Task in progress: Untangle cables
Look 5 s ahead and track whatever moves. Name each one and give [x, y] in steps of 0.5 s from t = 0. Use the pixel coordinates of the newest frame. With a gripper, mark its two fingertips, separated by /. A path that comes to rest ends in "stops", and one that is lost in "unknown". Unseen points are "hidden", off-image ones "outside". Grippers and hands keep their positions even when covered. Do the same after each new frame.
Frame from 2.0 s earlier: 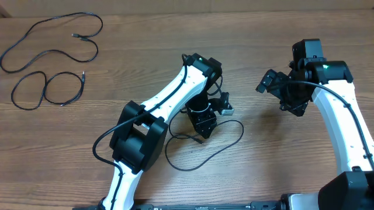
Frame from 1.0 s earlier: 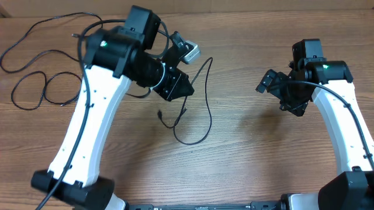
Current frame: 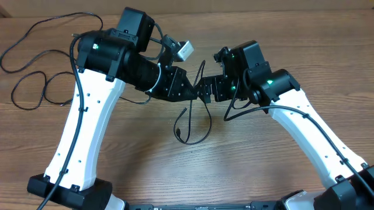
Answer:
black USB cable: [193, 110] [195, 112] [185, 107] [194, 119] [188, 120] [185, 120] [177, 118] [150, 106] [122, 101] [93, 120] [69, 133]
robot's left gripper: [196, 95]/[196, 95] [199, 94]/[199, 94] [160, 97]/[177, 99] [171, 84]/[182, 85] [179, 83]/[204, 62] [185, 79]/[195, 67] [189, 74]/[191, 72] [178, 71]/[178, 71] [105, 72]/[105, 72] [44, 100]/[44, 100] [19, 112]/[19, 112]
robot's right gripper: [196, 91]/[221, 86] [202, 91]/[203, 91] [204, 85]/[204, 85] [205, 90]/[205, 90] [200, 89]/[200, 89] [189, 90]/[189, 90] [189, 90]/[189, 90] [194, 101]/[220, 96] [197, 99]/[224, 97] [199, 99]/[227, 97] [226, 82]/[257, 84]

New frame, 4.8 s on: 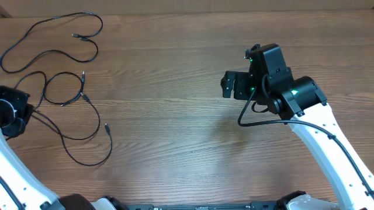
black USB cable: [75, 132] [60, 134] [49, 138] [47, 139] stops
robot's left gripper: [32, 108]/[32, 107] outside outside outside/[1, 114] [81, 105]/[90, 82] [108, 122]/[138, 117] [102, 131]/[136, 127] [116, 123]/[148, 134] [110, 119]/[143, 128] [97, 116]/[132, 120] [91, 114]/[127, 116]

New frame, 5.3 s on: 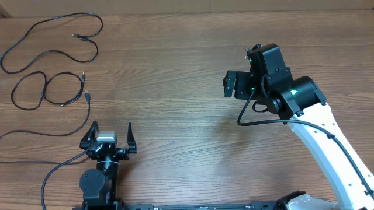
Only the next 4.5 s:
robot's right gripper: [226, 82]/[257, 84] [227, 82]/[257, 84] [226, 82]/[257, 84] [235, 85]/[267, 87] [273, 94]/[302, 98] [268, 121]/[298, 118] [264, 122]/[295, 117] stops

